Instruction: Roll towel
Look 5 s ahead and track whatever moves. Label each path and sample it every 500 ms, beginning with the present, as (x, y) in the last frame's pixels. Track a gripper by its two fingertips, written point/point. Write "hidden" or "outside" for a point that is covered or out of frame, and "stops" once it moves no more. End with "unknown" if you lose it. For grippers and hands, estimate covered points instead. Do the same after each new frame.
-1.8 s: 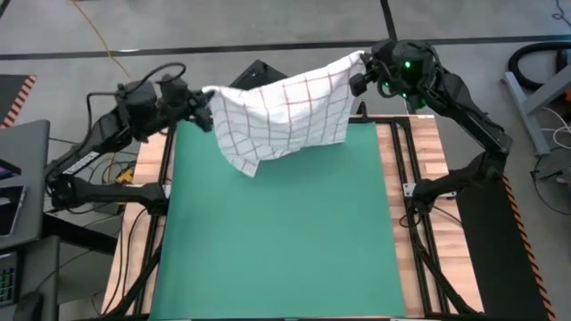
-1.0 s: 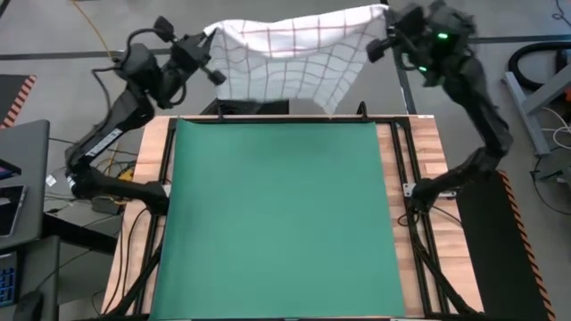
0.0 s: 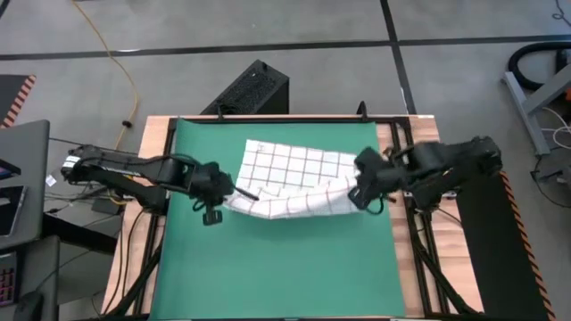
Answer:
white towel with red checks: (295, 180) (298, 190) (298, 201) stops
robot's left gripper: (227, 199)/(227, 199) (233, 212)/(233, 212) (221, 235)/(220, 240) (246, 202)/(247, 208) (251, 188)/(252, 191) (241, 188)/(242, 193) (244, 193)/(243, 198) (245, 197)/(244, 201) stops
robot's right gripper: (358, 178)/(358, 178) (352, 212)/(352, 212) (356, 239)/(358, 236) (358, 240)/(366, 230) (358, 226)/(367, 219) (356, 222)/(364, 216) (355, 223)/(364, 216) (355, 222)/(364, 216) (354, 222)/(363, 216) (358, 225)/(368, 222) (355, 226)/(365, 223)

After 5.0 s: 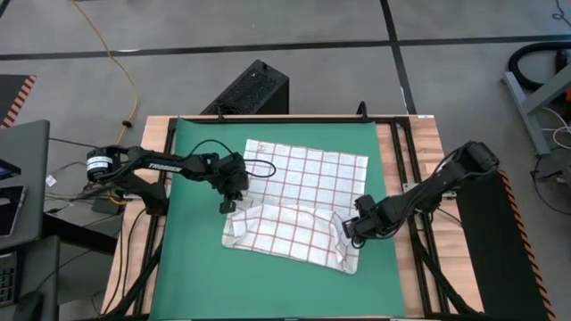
white towel with red checks: (298, 205) (298, 205) (298, 205) (298, 205) (298, 205) (298, 202) (299, 196) (299, 193) (299, 190) stops
robot's left gripper: (243, 198)/(243, 199) (244, 198)/(244, 198) (244, 198)/(243, 198) (249, 194)/(249, 194) (250, 182)/(250, 182) (246, 162)/(246, 162) (248, 143)/(248, 143) (248, 138)/(248, 139) (248, 138)/(248, 138) (246, 133)/(246, 134) (251, 132)/(251, 132)
robot's right gripper: (355, 226)/(365, 223) (356, 228)/(364, 225) (360, 228)/(361, 227) (362, 223)/(362, 223) (369, 205)/(369, 205) (369, 190)/(369, 190) (368, 171)/(368, 171) (371, 162)/(371, 162) (370, 161)/(370, 161) (367, 153)/(367, 153) (369, 153)/(369, 153)

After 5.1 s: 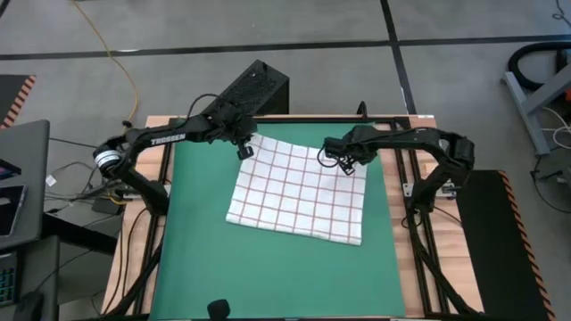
robot's left gripper: (253, 134)/(253, 134) (251, 135)/(251, 135) (253, 130)/(253, 131) (251, 129)/(253, 132) (266, 177)/(266, 177) (259, 201)/(259, 201) (260, 210)/(260, 210) (258, 219)/(258, 219) stops
robot's right gripper: (369, 154)/(369, 154) (371, 155)/(371, 155) (367, 155)/(370, 153) (358, 150)/(367, 145) (329, 194)/(333, 187) (326, 221)/(326, 221) (321, 229)/(322, 229) (325, 232)/(325, 232) (309, 227)/(310, 227) (295, 229)/(295, 228) (297, 232)/(298, 231)

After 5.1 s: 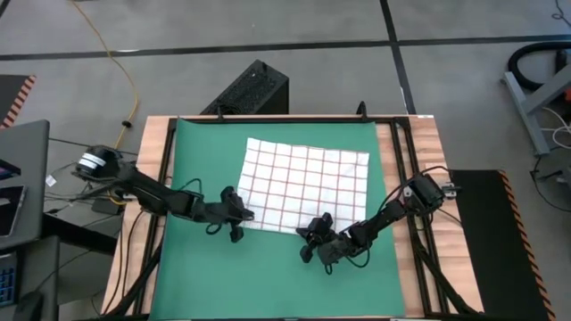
robot's left gripper: (255, 214)/(255, 214) (247, 216)/(247, 216) (239, 217)/(239, 217) (241, 217)/(241, 217) (240, 223)/(240, 223) (235, 226)/(235, 226) (250, 217)/(250, 217) (275, 235)/(275, 235) (271, 232)/(271, 232) (268, 232)/(268, 232) (269, 227)/(269, 227)
robot's right gripper: (297, 232)/(298, 232) (298, 232)/(298, 232) (297, 231)/(297, 231) (297, 231)/(297, 231) (297, 230)/(297, 230) (298, 233)/(298, 233) (298, 233)/(298, 233) (293, 237)/(293, 236) (295, 238)/(295, 237) (331, 238)/(332, 238) (344, 243)/(344, 243)

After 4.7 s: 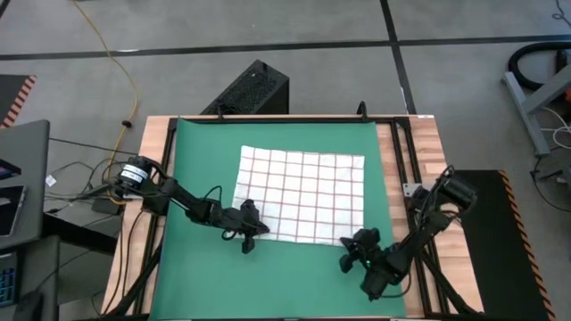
robot's left gripper: (268, 230)/(268, 230) (265, 235)/(265, 235) (283, 219)/(283, 219) (306, 250)/(306, 250) (307, 244)/(307, 244) (301, 245)/(301, 245) stops
robot's right gripper: (340, 239)/(340, 238) (344, 244)/(345, 243) (344, 243)/(344, 243) (344, 243)/(344, 243) (344, 244)/(345, 243) (344, 243)/(345, 243) (352, 236)/(354, 232) (354, 251)/(358, 236) (359, 241)/(360, 240) (362, 246)/(362, 246) (372, 245)/(374, 242)

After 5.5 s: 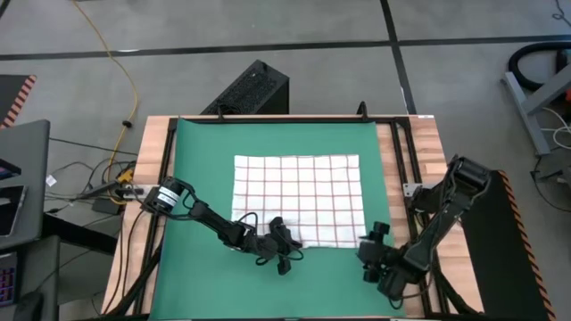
white towel with red checks: (298, 202) (298, 202) (298, 202) (298, 202) (298, 202) (298, 202) (298, 202) (297, 202) (294, 202) (286, 203) (285, 203)
robot's left gripper: (298, 247)/(298, 247) (298, 247)/(298, 247) (298, 247)/(298, 247) (298, 247)/(298, 247) (299, 242)/(299, 242) (258, 252)/(258, 252) (243, 244)/(243, 244) (242, 248)/(242, 248) (243, 248)/(243, 248) (243, 248)/(243, 248) (267, 243)/(267, 243)
robot's right gripper: (357, 254)/(360, 238) (361, 251)/(363, 236) (362, 252)/(364, 237) (366, 249)/(366, 242) (366, 245)/(366, 244) (365, 245)/(365, 245) (364, 246)/(364, 246) (366, 244)/(366, 244) (346, 238)/(346, 238) (310, 225)/(310, 225) (301, 221)/(301, 221)

